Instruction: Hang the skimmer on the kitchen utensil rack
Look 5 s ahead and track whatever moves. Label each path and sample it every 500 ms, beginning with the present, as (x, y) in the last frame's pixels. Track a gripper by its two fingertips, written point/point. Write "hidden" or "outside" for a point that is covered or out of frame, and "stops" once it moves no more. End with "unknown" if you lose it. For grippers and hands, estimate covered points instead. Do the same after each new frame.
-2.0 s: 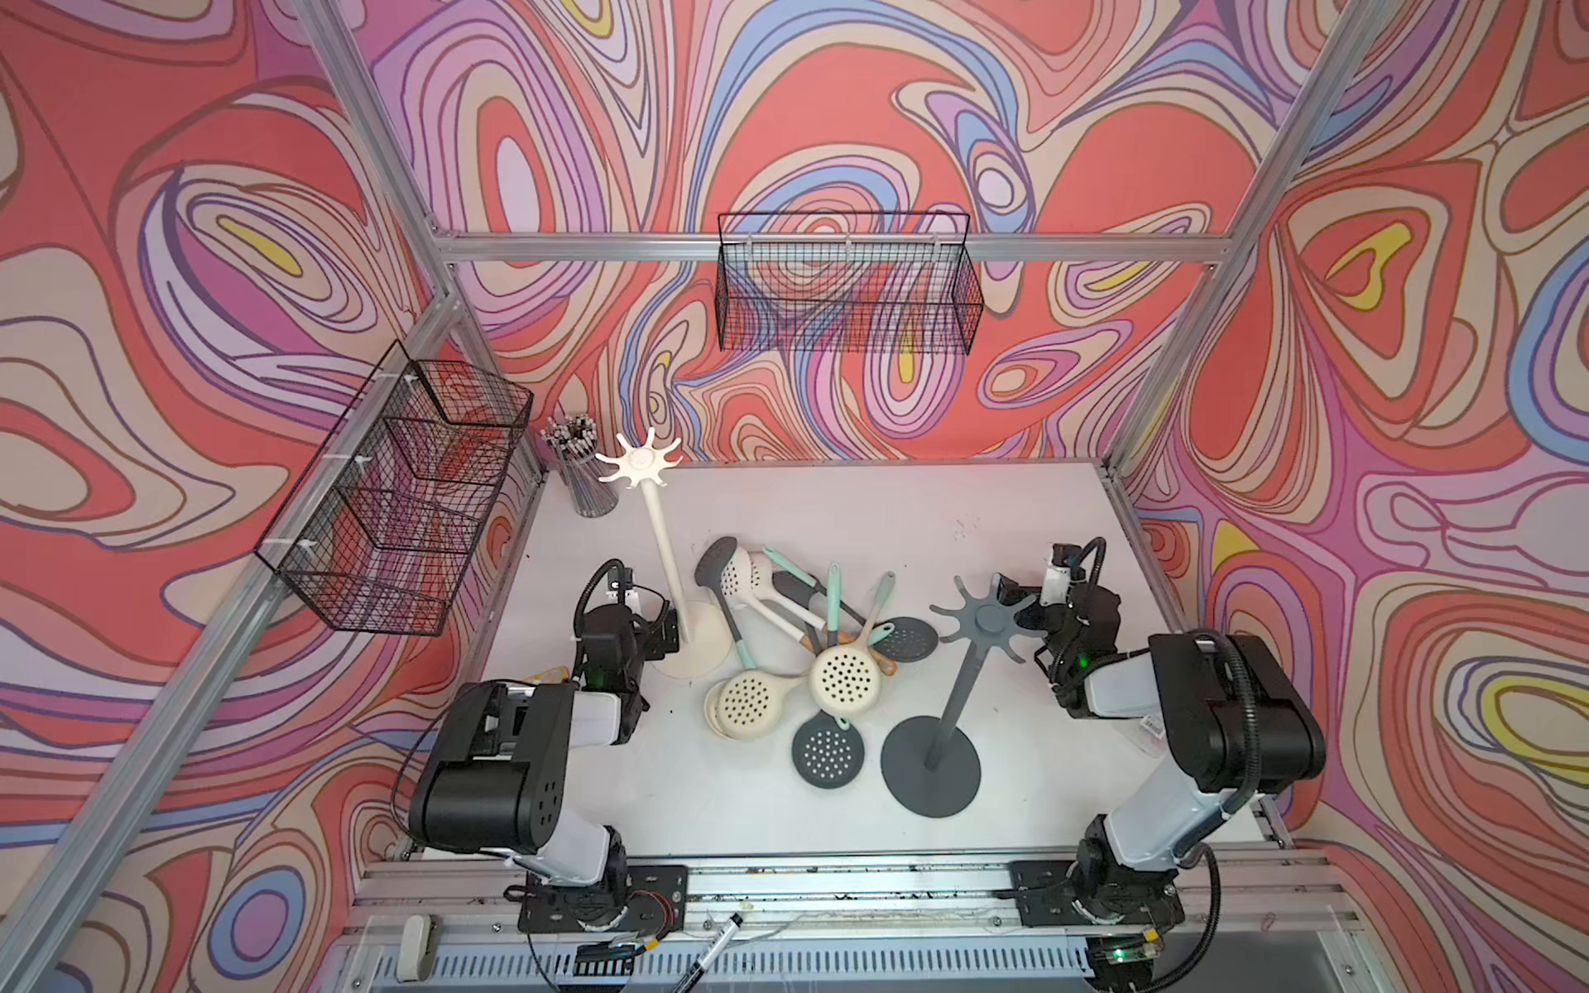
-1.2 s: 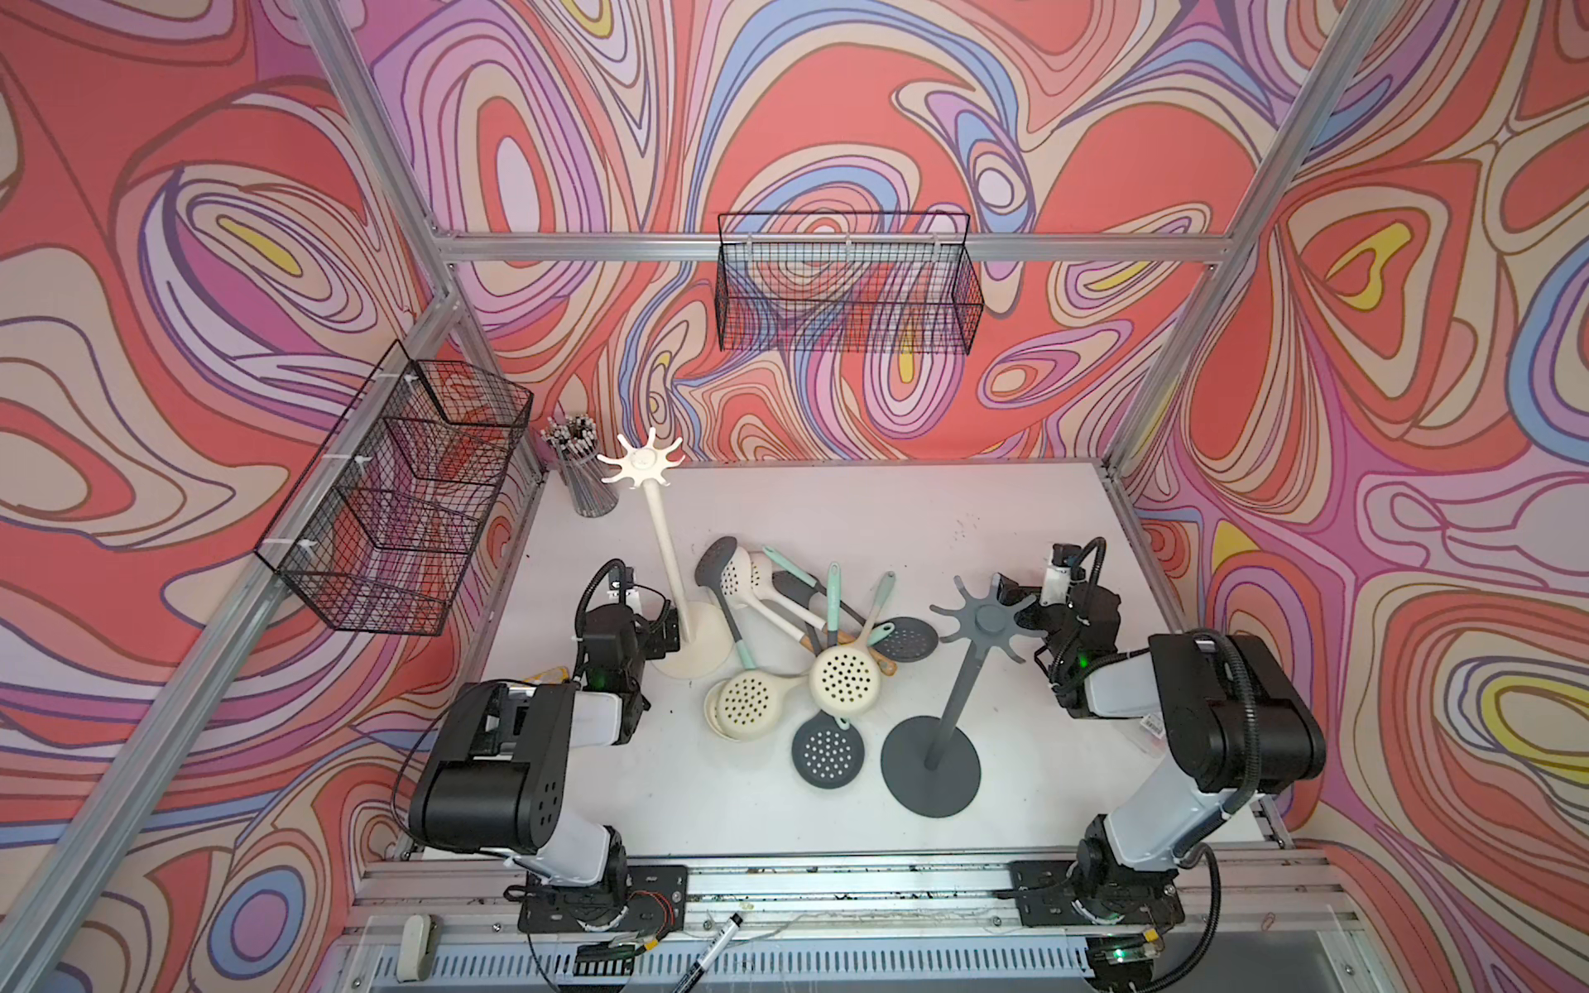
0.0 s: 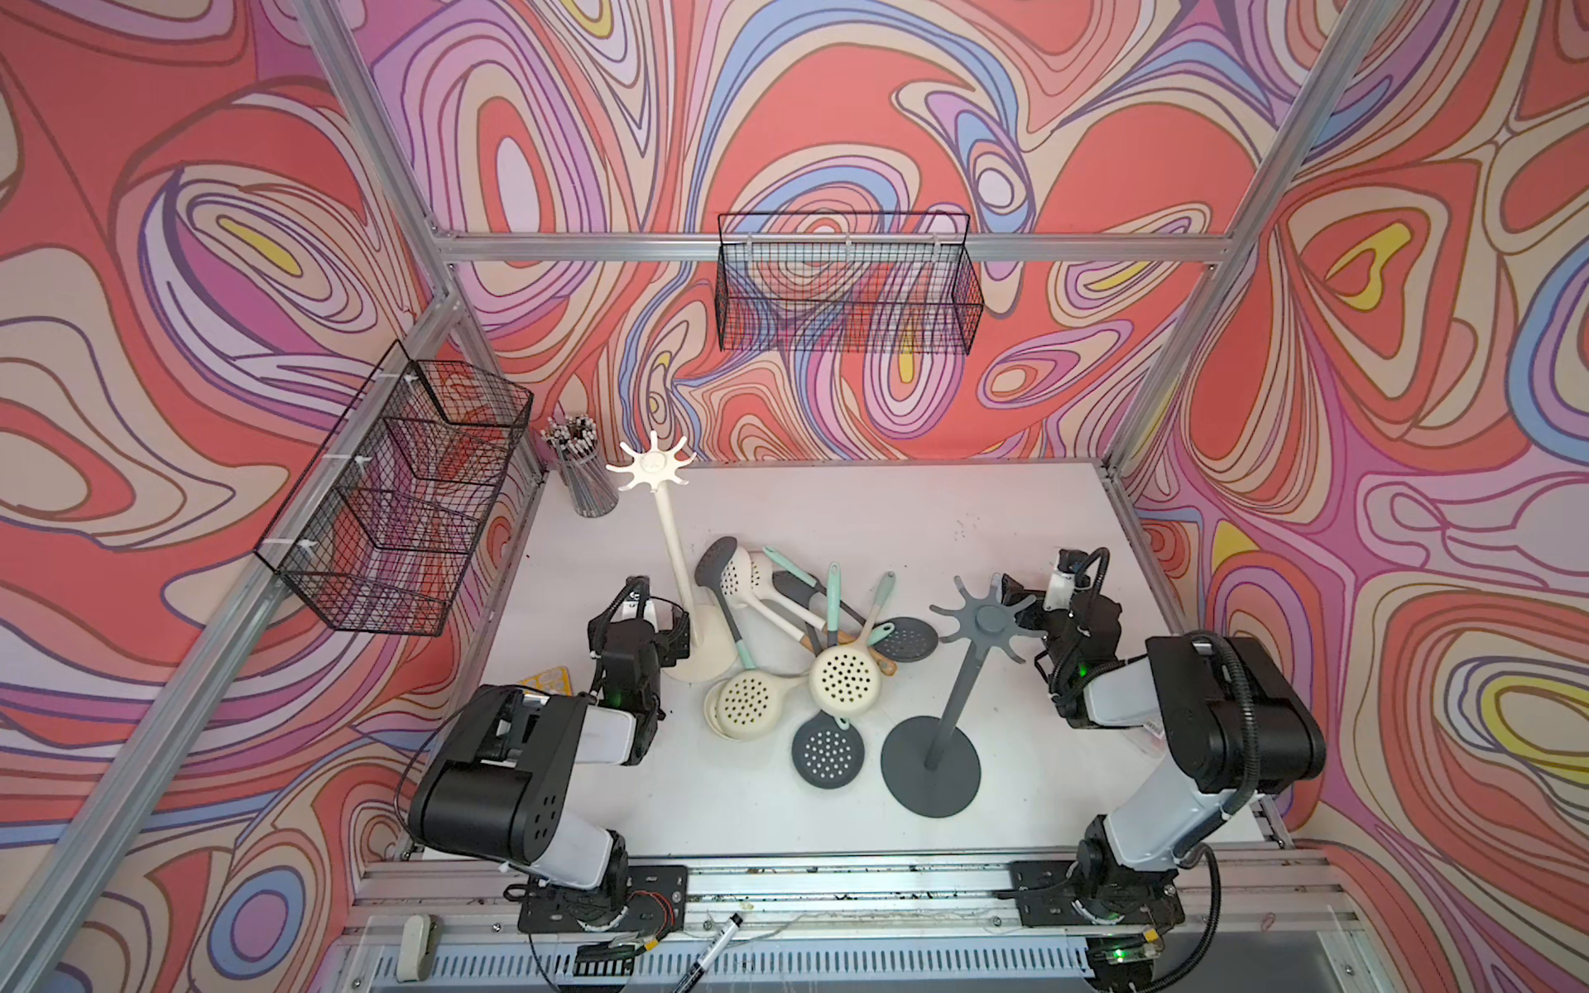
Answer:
dark grey utensil rack: (956, 703) (956, 703) (956, 703) (956, 703) (956, 703) (956, 703) (956, 703) (956, 703) (966, 703) (981, 645) (1001, 561)
robot's left gripper: (612, 609)/(674, 608) (606, 594)/(673, 590) (574, 609)/(642, 588) (579, 653)/(648, 625) (640, 676)/(702, 664) (742, 664)/(790, 689) (890, 693)/(926, 755) (949, 680)/(976, 726) (973, 697)/(980, 708) (988, 639)/(997, 651) (1010, 553)/(1020, 562)
robot's right gripper: (1004, 578)/(1057, 582) (1023, 573)/(1080, 582) (1053, 528)/(1108, 548) (1021, 563)/(1068, 584) (995, 584)/(1038, 603) (984, 571)/(1023, 587) (984, 560)/(1019, 577) (996, 569)/(1031, 588) (1011, 561)/(1048, 580) (1046, 554)/(1090, 579) (1068, 555)/(1114, 585)

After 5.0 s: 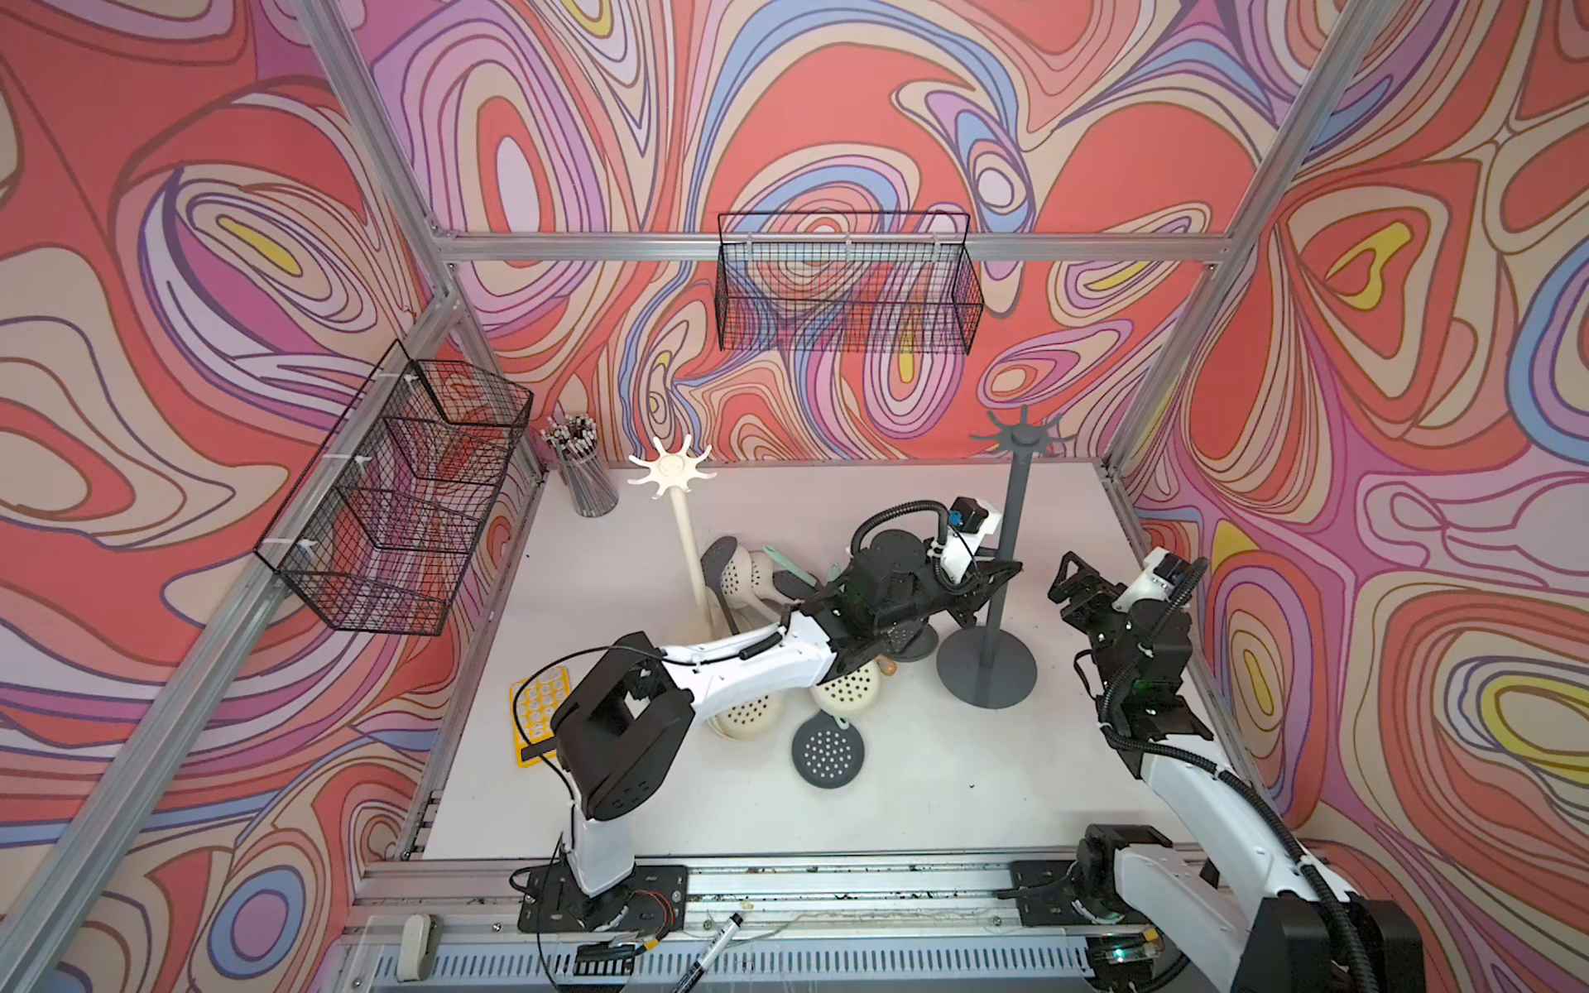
dark grey utensil rack: (1001, 561) (993, 522) (986, 489) (979, 485) (972, 480) (983, 501) (988, 514) stops
robot's left gripper: (1010, 553)/(1020, 562) (999, 497)/(1007, 505) (990, 480)/(998, 487) (977, 466)/(993, 478) (983, 467)/(988, 471) (990, 492)/(999, 499) (993, 500)/(1013, 518) (969, 490)/(1013, 531) (880, 505)/(934, 541) (799, 562)/(859, 591) (754, 607)/(817, 634)
robot's right gripper: (1068, 555)/(1114, 585) (1046, 568)/(1091, 591) (1030, 570)/(1074, 588) (1024, 572)/(1066, 588) (1024, 566)/(1067, 582) (1028, 566)/(1071, 581) (1010, 573)/(1053, 587) (961, 595)/(1005, 603) (893, 634)/(936, 629) (830, 603)/(869, 595) (819, 603)/(832, 600)

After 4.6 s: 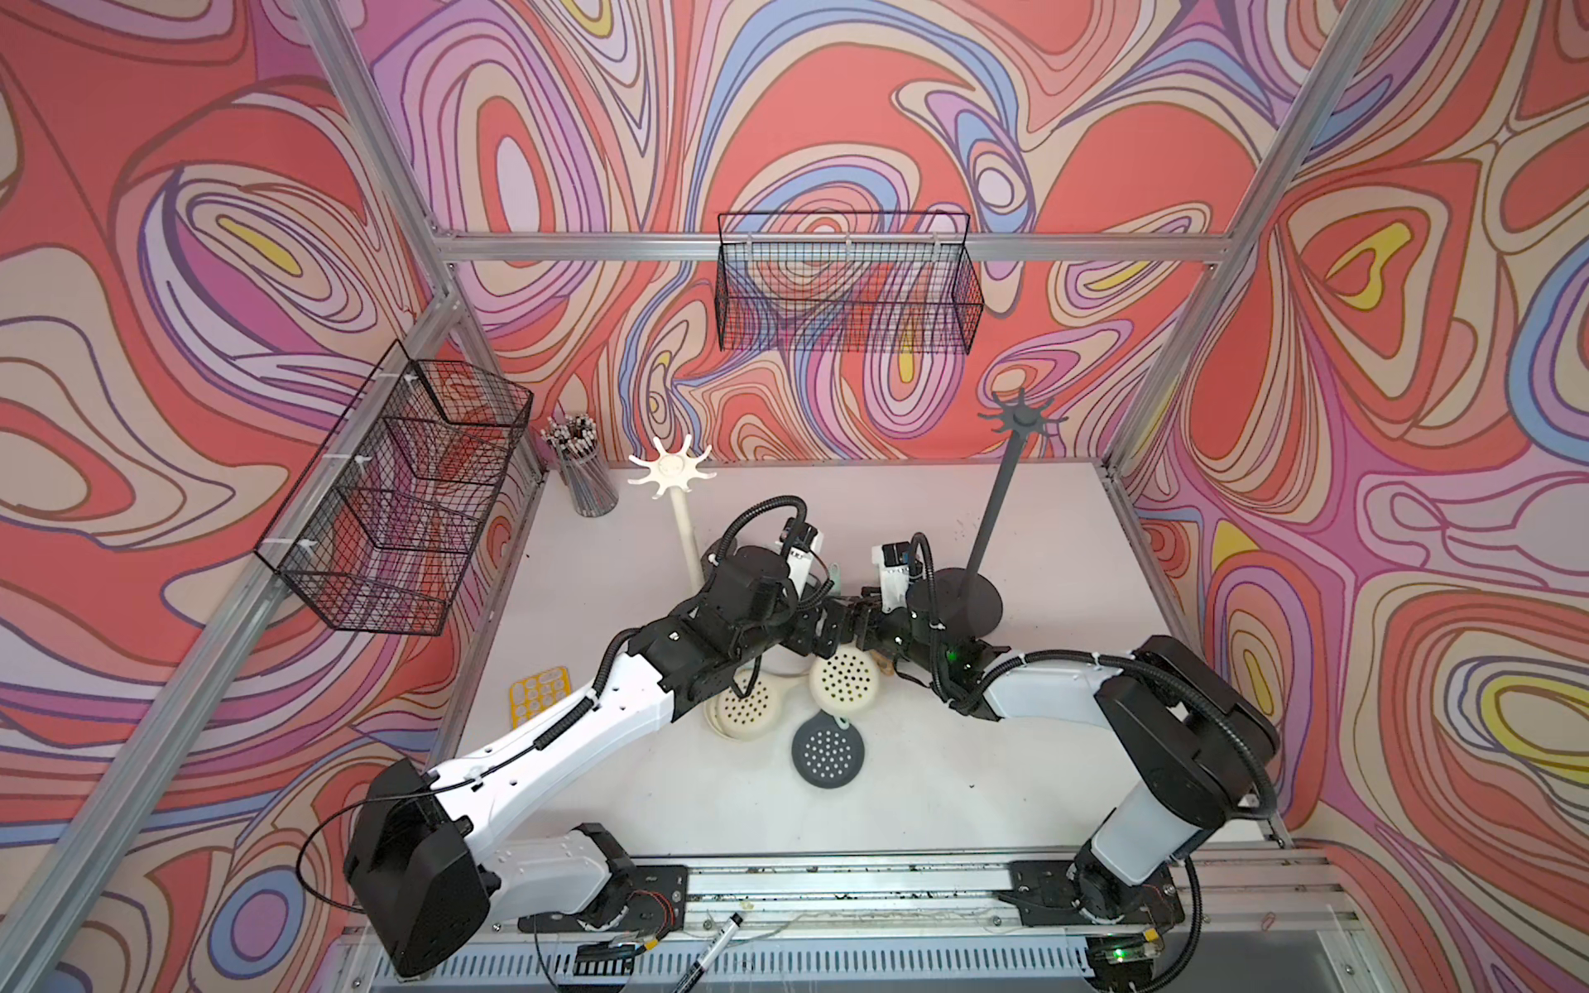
grey skimmer with mint handle: (829, 680) (839, 665) (843, 650) (839, 636) (829, 636) (826, 624) (809, 606) (782, 604) (759, 593) stops
robot's left gripper: (788, 579)/(849, 607) (748, 614)/(812, 639) (735, 623)/(799, 646) (787, 606)/(842, 636) (824, 601)/(841, 612) (835, 593)/(839, 596) (819, 576)/(823, 579) (778, 570)/(783, 572) (748, 561)/(754, 563) stops
robot's right gripper: (823, 600)/(859, 593) (820, 601)/(827, 599) (821, 569)/(824, 567) (823, 564)/(825, 561) (818, 563)/(820, 560) (821, 563)/(838, 548) (869, 583)/(904, 569) (877, 605)/(912, 592) (865, 621)/(898, 605) (855, 630)/(886, 608) (852, 629)/(881, 606)

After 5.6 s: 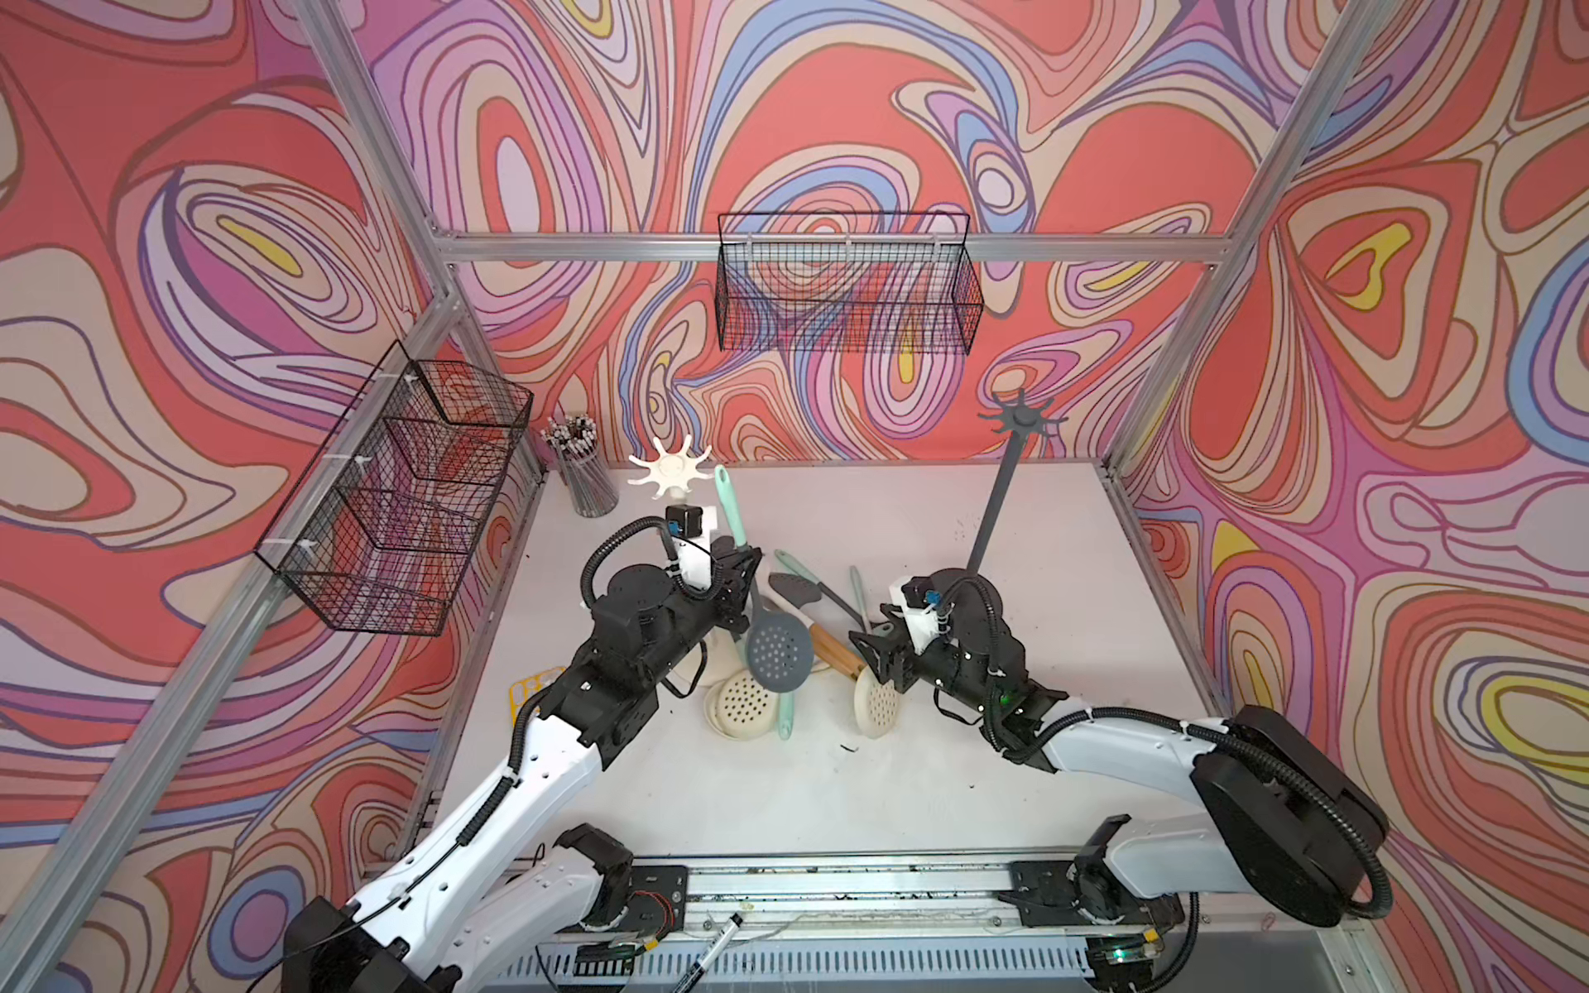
grey skimmer with mint handle: (760, 586) (757, 578) (753, 575) (747, 572) (732, 566) stops
cream skimmer with wooden handle: (794, 613) (794, 613) (794, 613) (794, 613) (794, 613) (794, 613) (801, 608) (812, 599) (828, 576) (838, 560) (839, 566)
robot's left gripper: (753, 550)/(758, 551) (748, 546)/(753, 547) (743, 542)/(748, 543) (739, 543)/(750, 545) (719, 551)/(758, 556) (688, 563)/(753, 569) (652, 626)/(722, 629) (659, 638)/(728, 639) (675, 642)/(740, 644) (703, 639)/(760, 644) (700, 640)/(758, 649)
robot's right gripper: (849, 634)/(878, 610) (849, 634)/(877, 609) (849, 634)/(877, 609) (849, 634)/(878, 610) (848, 636)/(877, 612) (842, 620)/(873, 599) (822, 650)/(849, 627) (832, 645)/(839, 639) (858, 616)/(866, 611) stops

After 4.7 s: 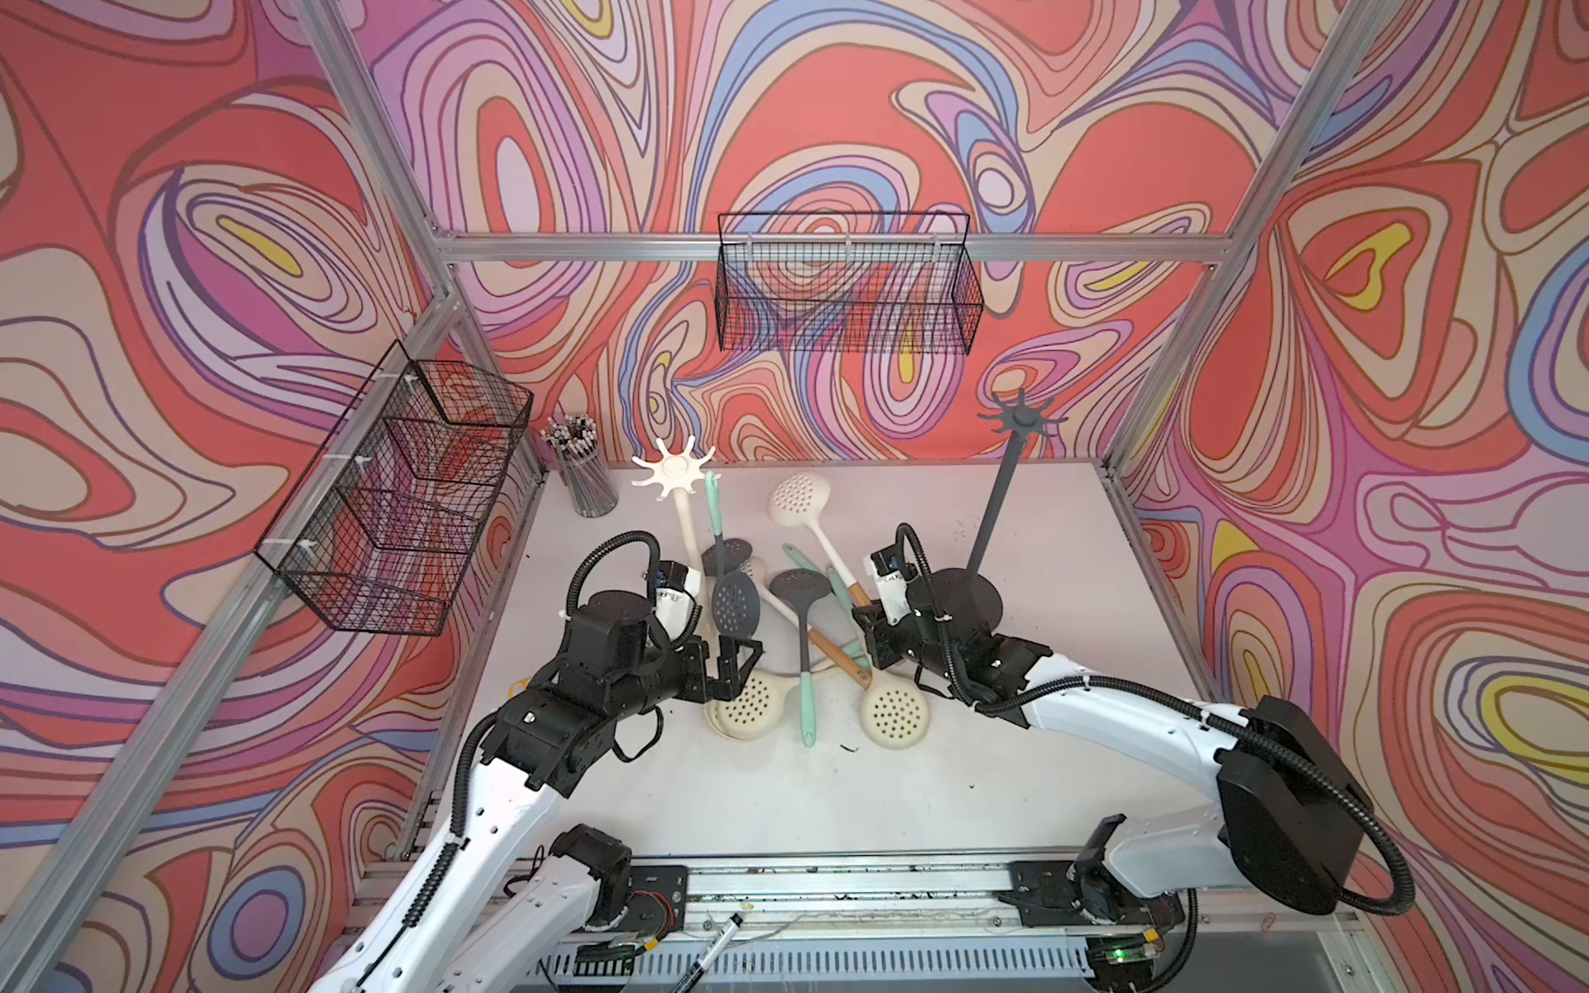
cream skimmer with wooden handle: (837, 564) (840, 567) (852, 581) (871, 598) (870, 609) (864, 611) (856, 612) (848, 615) (844, 610) (823, 604) (792, 616)
robot's left gripper: (701, 640)/(759, 647) (696, 638)/(756, 649) (690, 630)/(751, 649) (693, 625)/(750, 660) (734, 597)/(775, 660) (803, 582)/(820, 650) (840, 563)/(846, 594) (847, 588)/(847, 592) (850, 592)/(849, 601) (827, 584)/(831, 595) (788, 600)/(796, 608)
robot's right gripper: (854, 612)/(862, 608) (855, 618)/(863, 614) (871, 632)/(879, 628) (898, 639)/(906, 634) (893, 648)/(901, 643) (887, 645)/(895, 641) (877, 649)/(884, 647) (873, 655)/(880, 653) (874, 615)/(910, 599) (919, 535)/(970, 519) (893, 564)/(945, 545)

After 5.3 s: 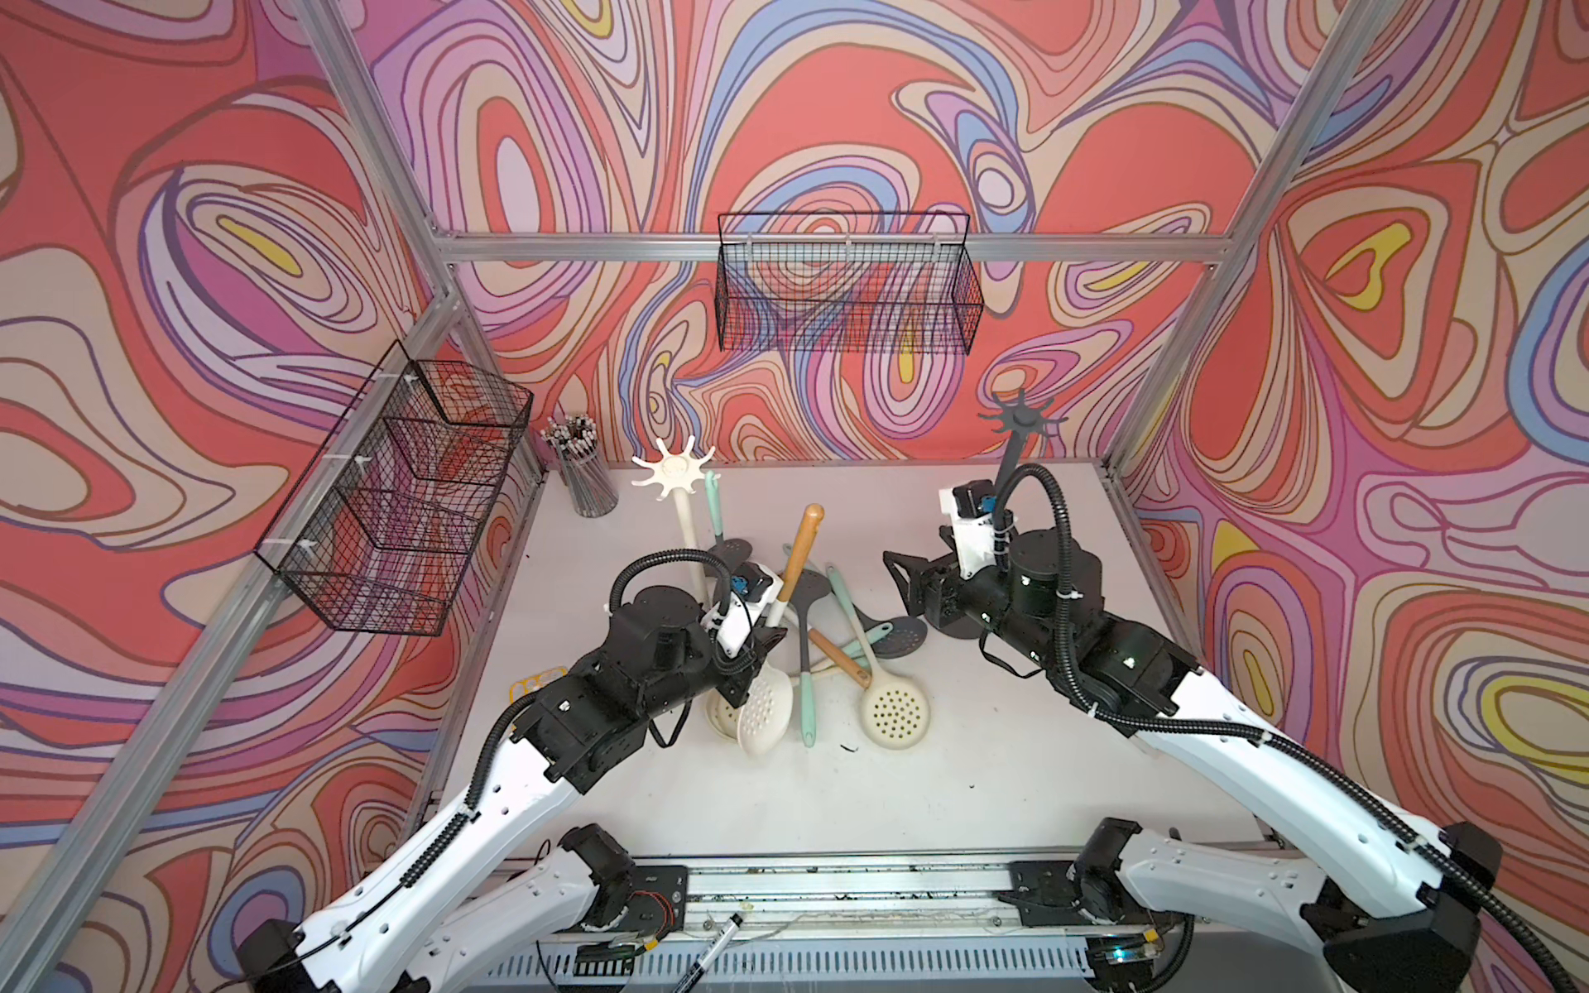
cream skimmer with wooden handle: (780, 636) (757, 633) (754, 632) (748, 631) (741, 629) (732, 626) stops
robot's left gripper: (774, 622)/(782, 630) (763, 632)/(769, 639) (756, 621)/(760, 627) (748, 621)/(751, 627) (741, 626)/(745, 631) (730, 617)/(734, 621) (731, 614)/(736, 618) (731, 613)/(736, 617) (728, 608)/(734, 613) stops
robot's right gripper: (885, 556)/(937, 533) (875, 571)/(926, 539) (872, 585)/(921, 552) stops

